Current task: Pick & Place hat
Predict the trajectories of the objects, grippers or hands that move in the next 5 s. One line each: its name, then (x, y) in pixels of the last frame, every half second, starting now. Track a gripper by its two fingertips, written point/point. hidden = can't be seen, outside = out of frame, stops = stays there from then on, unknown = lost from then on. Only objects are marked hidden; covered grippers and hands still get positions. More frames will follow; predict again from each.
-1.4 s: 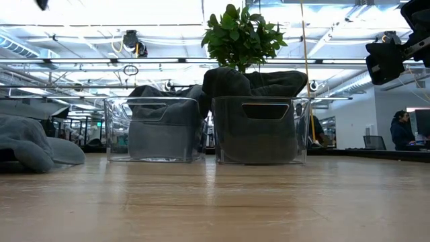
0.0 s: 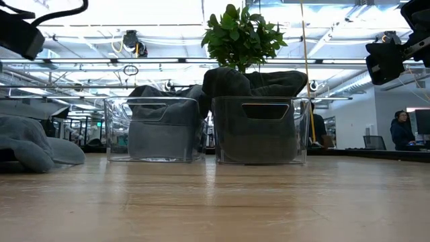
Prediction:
gray baseball cap: (28, 144) (28, 144) (28, 144) (28, 139) (33, 103) (74, 70) (148, 37) (227, 3) (218, 1) hidden hidden
robot's left gripper: outside outside outside outside (2, 61)/(1, 59) outside outside outside outside outside outside
robot's right gripper: (412, 32)/(372, 56) (412, 32)/(372, 56) (412, 32)/(372, 56) (412, 32)/(372, 56) (412, 32)/(372, 56) (412, 32)/(372, 56) (405, 20)/(367, 44) outside/(355, 1) outside outside outside

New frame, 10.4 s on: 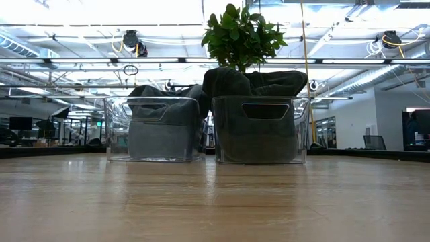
gray baseball cap: hidden hidden hidden hidden (176, 3) (136, 10) (132, 30) (141, 46) (149, 56) stops
robot's left gripper: outside outside outside outside outside outside outside (160, 3)/(160, 2) (168, 12)/(168, 12) stops
robot's right gripper: outside outside outside outside outside outside outside outside outside (373, 8)/(368, 15) (380, 15)/(374, 21)

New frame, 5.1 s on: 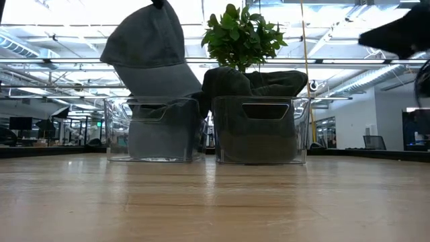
gray baseball cap: (150, 56) (150, 56) (150, 56) (154, 46) (157, 37) (156, 34) (151, 27) (140, 44) (149, 67) (158, 90) (160, 97)
robot's left gripper: (171, 9)/(170, 9) (170, 9)/(170, 9) (170, 9)/(170, 9) (167, 10)/(167, 10) outside outside outside outside (168, 7)/(168, 7) (167, 32)/(166, 32) (174, 53)/(172, 54)
robot's right gripper: (368, 28)/(365, 33) (342, 31)/(344, 32) (341, 41)/(344, 43) (338, 45)/(341, 47) (344, 53)/(340, 58) (355, 66)/(349, 72) stops

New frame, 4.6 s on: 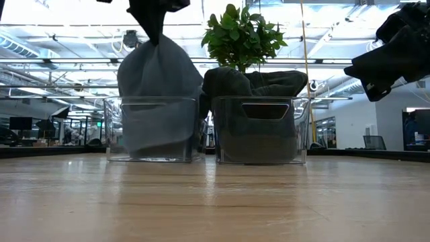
gray baseball cap: (160, 94) (160, 97) (161, 101) (161, 104) (162, 108) (162, 112) (162, 114) stops
robot's left gripper: (168, 39)/(168, 39) (179, 50)/(174, 50) (172, 25)/(167, 22) (165, 33)/(163, 31) (171, 61)/(171, 61) (186, 75)/(186, 75) (186, 93)/(186, 93) (168, 58)/(168, 58) (118, 69)/(118, 69) (131, 74)/(131, 74) (134, 80)/(134, 80)

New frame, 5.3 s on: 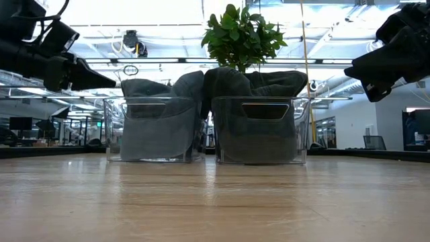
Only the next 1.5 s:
robot's left gripper: (131, 82)/(131, 82) (124, 71)/(124, 71) (125, 67)/(125, 67) (125, 67)/(125, 66)

